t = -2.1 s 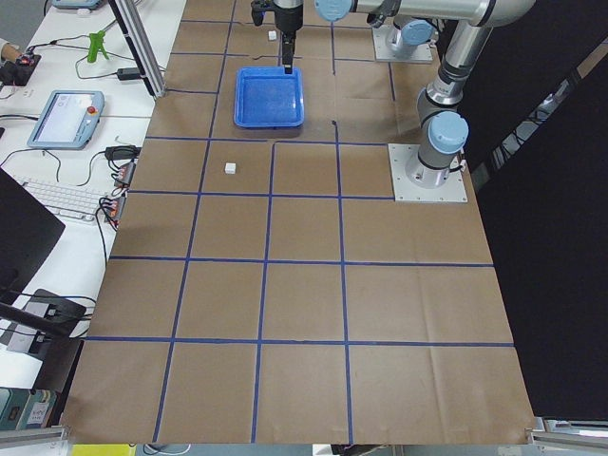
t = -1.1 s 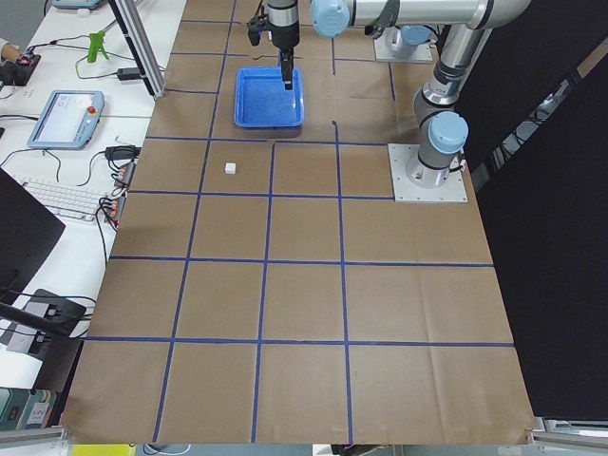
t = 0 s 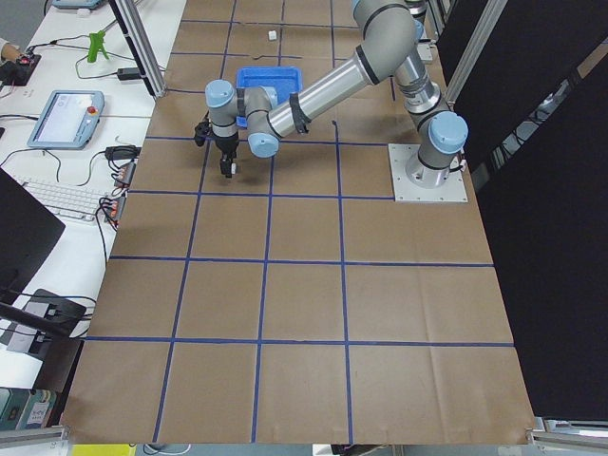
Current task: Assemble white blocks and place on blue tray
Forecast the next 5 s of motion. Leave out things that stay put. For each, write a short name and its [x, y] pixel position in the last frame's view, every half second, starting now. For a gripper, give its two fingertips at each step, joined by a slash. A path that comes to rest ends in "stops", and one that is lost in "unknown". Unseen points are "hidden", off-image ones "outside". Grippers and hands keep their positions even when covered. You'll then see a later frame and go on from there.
white block: [230, 168] [230, 167] [230, 165] [237, 130] [263, 102] [270, 100] stops
white block: [273, 35] [273, 35] [273, 35] [273, 35] hidden hidden hidden hidden [263, 26] [264, 39] [266, 63]
robot's left gripper: [229, 176]/[234, 158] [228, 176]/[232, 163] [227, 169]/[231, 163] [232, 128]/[239, 124] [261, 98]/[269, 97] [268, 102]/[276, 102] [266, 100]/[279, 101] [266, 79]/[289, 79] [286, 55]/[309, 51] [291, 66]/[304, 52] [289, 72]/[290, 55]
robot's right gripper: outside outside [275, 7]/[256, 9] [272, 27]/[253, 28] [277, 34]/[259, 35] [281, 37]/[263, 39] [276, 38]/[266, 39] [271, 35]/[264, 35] [267, 26]/[259, 25] [269, 40]/[261, 40] [269, 65]/[260, 65]

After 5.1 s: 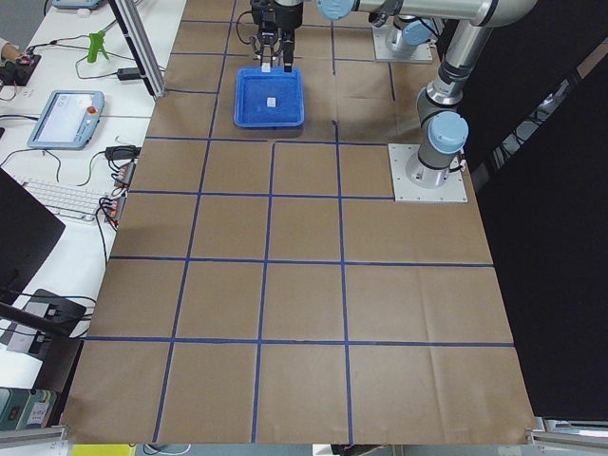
white block: [266, 67] [269, 79] [272, 90] [271, 91] [270, 92] [269, 93] stops
robot's right gripper: [269, 71]/[261, 70] [271, 90]/[263, 89] [275, 94]/[268, 93] [274, 94]/[266, 94] [273, 95]/[265, 94] [272, 96]/[264, 95] [272, 98]/[264, 98] stops

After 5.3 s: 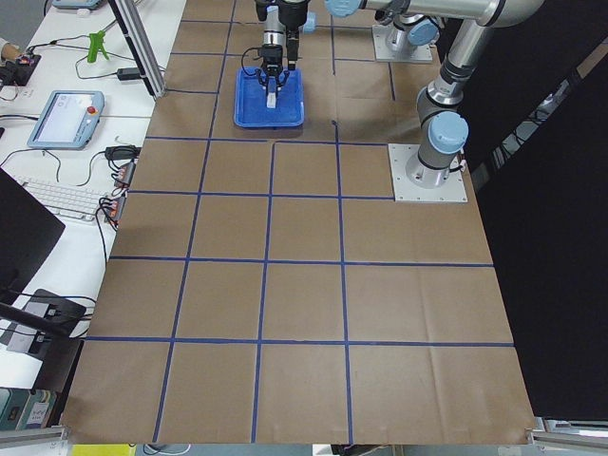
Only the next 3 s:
robot's right gripper: [275, 100]/[266, 100] [277, 100]/[264, 100] [278, 95]/[258, 93] [278, 76]/[259, 73] [275, 44]/[260, 38] [278, 10]/[271, 1] outside

